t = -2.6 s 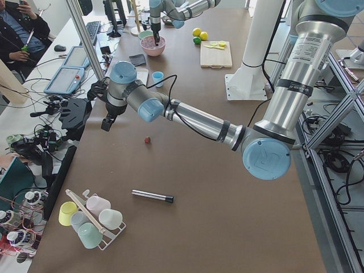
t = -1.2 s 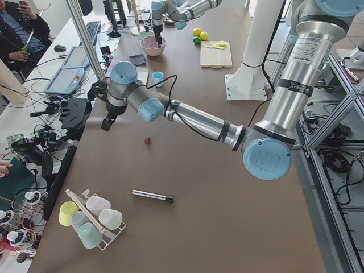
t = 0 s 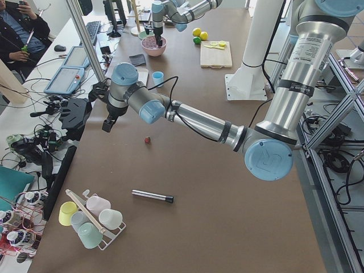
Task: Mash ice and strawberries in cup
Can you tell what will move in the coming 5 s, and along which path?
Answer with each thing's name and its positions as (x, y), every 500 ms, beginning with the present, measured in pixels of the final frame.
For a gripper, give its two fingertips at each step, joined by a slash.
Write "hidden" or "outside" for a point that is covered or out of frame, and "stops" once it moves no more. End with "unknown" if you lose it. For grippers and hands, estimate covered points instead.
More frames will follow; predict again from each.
clear ice cube: (158, 46) (157, 44) (156, 43) (155, 42) (146, 41) (138, 40) (140, 49) (145, 60) (150, 68) (153, 70) (155, 72)
robot's left gripper: (108, 131)/(118, 116) (108, 132)/(118, 117) (108, 131)/(118, 117) (107, 131)/(117, 116) (107, 131)/(117, 116) (109, 133)/(118, 118) (110, 136)/(119, 121) stops
robot's right gripper: (159, 48)/(157, 43) (157, 46)/(156, 43) (157, 45)/(156, 44) (154, 40)/(153, 38) (145, 35)/(144, 33) (136, 36)/(136, 34) (136, 49)/(135, 48) (143, 62)/(142, 60) (149, 68)/(148, 66) (151, 70)/(150, 68) (154, 71)/(153, 69)

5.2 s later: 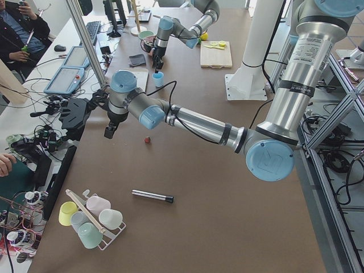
robot's left gripper: (110, 137)/(119, 122) (109, 136)/(118, 121) (103, 132)/(111, 116) (107, 128)/(115, 114) (118, 121)/(125, 107) (129, 117)/(135, 105) (134, 126)/(139, 114) (135, 139)/(140, 126) (141, 140)/(147, 128) (144, 144)/(149, 132) (144, 144)/(149, 133)
robot's right gripper: (155, 72)/(153, 67) (152, 65)/(148, 58) (144, 51)/(141, 45) (143, 32)/(141, 27) (148, 17)/(147, 12) (153, 8)/(153, 3) (159, 4)/outside (160, 3)/outside stops

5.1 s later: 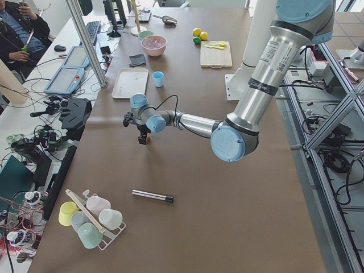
robot's left gripper: (144, 144)/(149, 133) (145, 143)/(149, 133) (145, 144)/(149, 134) (145, 140)/(147, 136) (137, 122)/(139, 118) (132, 92)/(135, 88) (136, 76)/(139, 73) (143, 72)/(146, 69) (152, 71)/(154, 68) (154, 72)/(157, 69) (155, 73)/(158, 70)

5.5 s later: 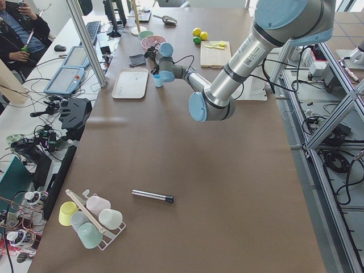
robot's left gripper: (154, 73)/(157, 70) (152, 74)/(156, 69) (143, 75)/(151, 66) (127, 89)/(134, 78) (118, 120)/(123, 105) (120, 154)/(125, 139) (123, 177)/(130, 162) (126, 187)/(134, 171) (128, 193)/(135, 177) (129, 191)/(136, 177) (133, 193)/(139, 179)
robot's right gripper: (166, 0)/outside (166, 0)/outside (166, 0)/outside (166, 1)/outside (166, 6)/(164, 0) (163, 8)/(162, 3) (163, 10)/(161, 5) stops

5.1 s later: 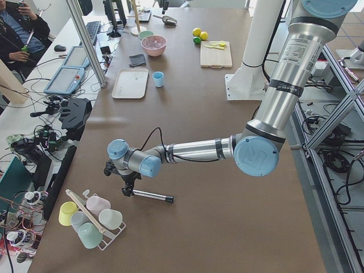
steel muddler with black tip: (152, 196) (152, 196) (152, 196) (149, 191) (144, 186) (139, 179) (130, 146) (121, 114) (128, 97) (138, 82) (148, 68)
robot's left gripper: (133, 194)/(140, 179) (136, 196)/(142, 182) (138, 198)/(144, 184) (141, 199)/(146, 187) (142, 195)/(144, 189) (128, 179)/(130, 175) (108, 144)/(112, 140) (108, 107)/(112, 103) (115, 86)/(118, 83) (128, 71)/(132, 68) (137, 53)/(140, 51)

